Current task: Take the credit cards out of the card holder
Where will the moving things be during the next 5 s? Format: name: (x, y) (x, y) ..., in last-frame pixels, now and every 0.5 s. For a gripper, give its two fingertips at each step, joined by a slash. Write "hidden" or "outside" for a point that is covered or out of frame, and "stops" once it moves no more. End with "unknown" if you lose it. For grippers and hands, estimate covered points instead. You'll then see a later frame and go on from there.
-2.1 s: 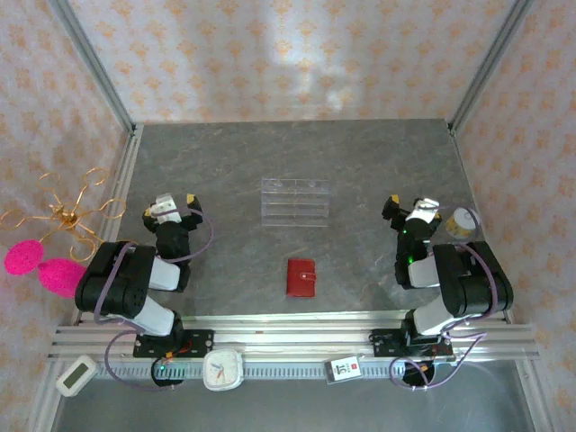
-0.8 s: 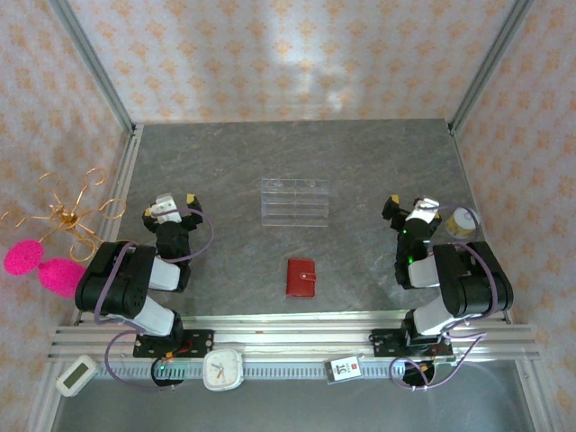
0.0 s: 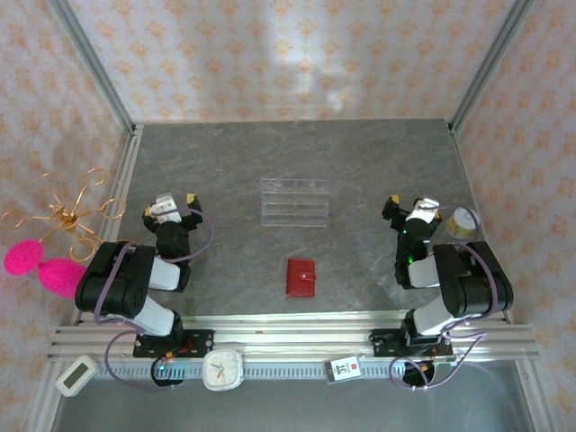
red card holder: (301, 277) (301, 277) (301, 277) (301, 277) (301, 277) (300, 272) (298, 261) (289, 236) (285, 235) (282, 225) (281, 227)
robot's left gripper: (155, 206)/(187, 196) (158, 188)/(191, 176) (145, 200)/(165, 181) (170, 203)/(180, 190) (227, 216)/(241, 210) (247, 243)/(265, 238) (266, 251)/(280, 251) (277, 239)/(285, 245) (282, 240)/(282, 240) (278, 228)/(279, 228) (277, 226)/(277, 226)
robot's right gripper: (398, 197)/(428, 208) (404, 177)/(433, 192) (394, 188)/(412, 206) (317, 244)/(331, 247) (305, 261)/(317, 262) (306, 263)/(306, 263) (303, 245)/(303, 245) (296, 220)/(296, 220) (294, 219)/(296, 219) (287, 218)/(301, 218) (281, 216)/(291, 217)

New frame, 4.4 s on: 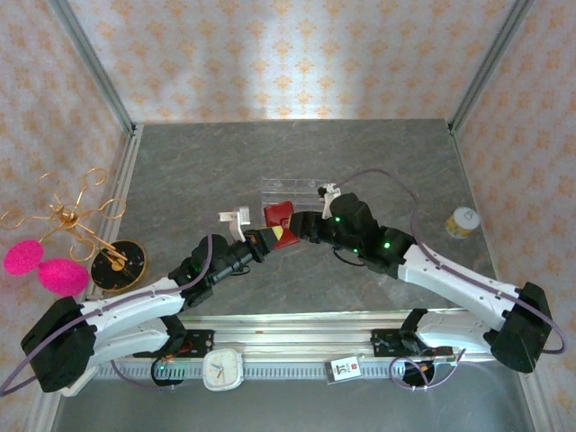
red card holder: (282, 225) (281, 226) (280, 228) (278, 225) (279, 227) (283, 232) (301, 261) (285, 260) (280, 259) (288, 261) (291, 262)
robot's left gripper: (279, 228)/(279, 228) (278, 227)/(278, 227) (277, 230)/(277, 230) (272, 227)/(273, 227) (275, 230)/(275, 230) (279, 235)/(280, 236) (294, 262)/(299, 262) (265, 253)/(280, 249) (261, 246)/(273, 244) (280, 258)/(286, 257) (285, 256)/(292, 255)
robot's right gripper: (291, 219)/(304, 219) (280, 217)/(294, 218) (288, 220)/(288, 220) (312, 229)/(323, 229) (299, 229)/(310, 228) (306, 232)/(306, 232) (321, 264)/(321, 264) (305, 257)/(305, 257) (305, 257)/(305, 257) (329, 268)/(336, 269) (326, 245)/(342, 247)

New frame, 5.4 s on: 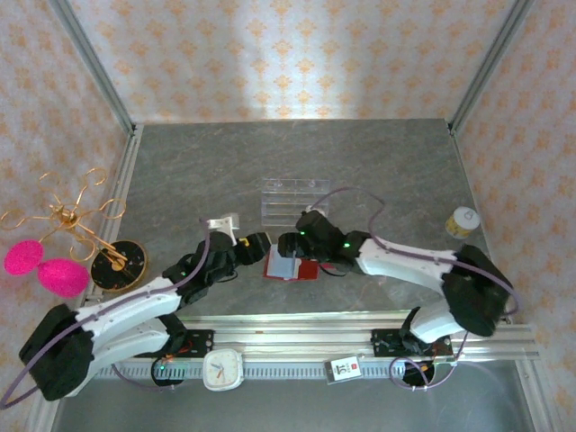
red card holder: (291, 262) (291, 262) (289, 265) (288, 269) (287, 271) stops
red and white credit card: hidden hidden hidden hidden hidden hidden (277, 271) (278, 271) (286, 272) stops
robot's left gripper: (250, 240)/(267, 236) (234, 242)/(260, 237) (239, 247)/(259, 243) (267, 256)/(270, 255) (277, 263)/(277, 263) (272, 261)/(274, 261) (267, 264)/(267, 264) (267, 266)/(267, 266) (268, 266)/(268, 266) (276, 265)/(276, 265) (280, 268)/(280, 268)
robot's right gripper: (284, 244)/(309, 244) (273, 257)/(299, 253) (280, 258)/(295, 256) (286, 262)/(288, 261) (290, 263)/(298, 262) (320, 259)/(330, 259) (287, 266)/(291, 266) (286, 270)/(290, 271) (295, 271)/(295, 271) stops

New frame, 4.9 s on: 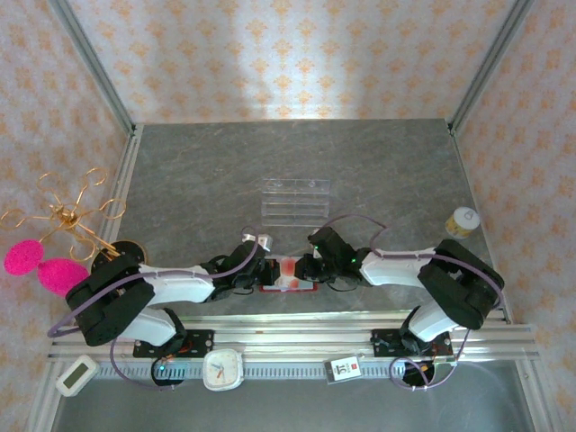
red and white credit card: (288, 273) (296, 269) (306, 239) (297, 225) (290, 228) (305, 193) (319, 171) (315, 170) (314, 179) stops
robot's left gripper: (279, 268)/(279, 268) (280, 268)/(280, 268) (274, 238)/(284, 237) (279, 234)/(286, 233) (285, 232)/(285, 232) (299, 199)/(299, 199) (313, 171)/(313, 171) (310, 170)/(310, 170) (309, 177)/(309, 177) stops
robot's right gripper: (296, 272)/(299, 273) (304, 269)/(304, 269) (313, 240)/(313, 240) (304, 226)/(304, 226) (298, 230)/(298, 230) (343, 214)/(345, 215) (349, 217)/(350, 217) stops

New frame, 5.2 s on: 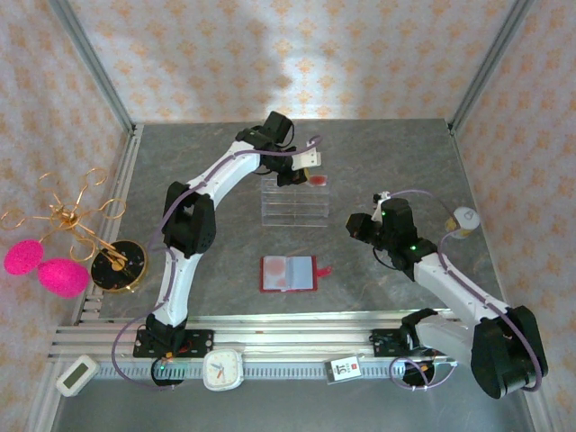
red and white credit card: (275, 272) (275, 272) (275, 272) (275, 272) (275, 272) (284, 272) (290, 272) (286, 273) (282, 274) stops
robot's left gripper: (306, 179)/(306, 179) (310, 157)/(313, 168) (292, 137)/(304, 149) (255, 197)/(266, 198) (241, 214)/(252, 212) (265, 248)/(266, 248) (296, 265)/(297, 265) (305, 264)/(307, 264) (275, 272)/(275, 272) (275, 266)/(275, 266) (271, 274)/(271, 274)
robot's right gripper: (348, 220)/(350, 221) (344, 219)/(352, 223) (301, 240)/(314, 239) (270, 263)/(282, 257) (276, 267)/(278, 266) (285, 265)/(285, 265) (301, 256)/(309, 255) (316, 259)/(321, 259) (288, 270)/(292, 269) stops

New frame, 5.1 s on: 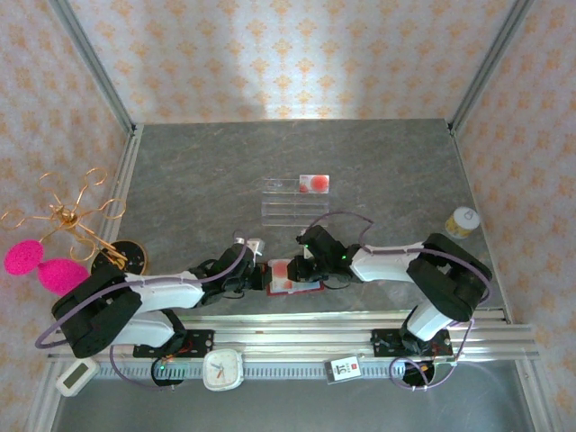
red and white credit card: (281, 274) (284, 273) (290, 271) (296, 270) (301, 268) (304, 259) (300, 245) (295, 238) (291, 233) (295, 224) (318, 190)
robot's left gripper: (272, 273)/(272, 273) (271, 271)/(271, 271) (282, 269)/(282, 269) (282, 269)/(282, 269) (282, 269)/(282, 269) (284, 259)/(286, 259) (285, 246)/(289, 247) (283, 241)/(287, 242) (284, 240)/(285, 241) (291, 229)/(291, 229) (315, 195)/(315, 195)
robot's right gripper: (289, 274)/(292, 274) (294, 270)/(294, 270) (297, 268)/(297, 268) (295, 270)/(298, 270) (311, 269)/(311, 269) (312, 258)/(312, 258) (310, 243)/(310, 243) (305, 235)/(305, 235) (300, 233)/(300, 233) (321, 226)/(323, 227) (348, 219)/(349, 220)

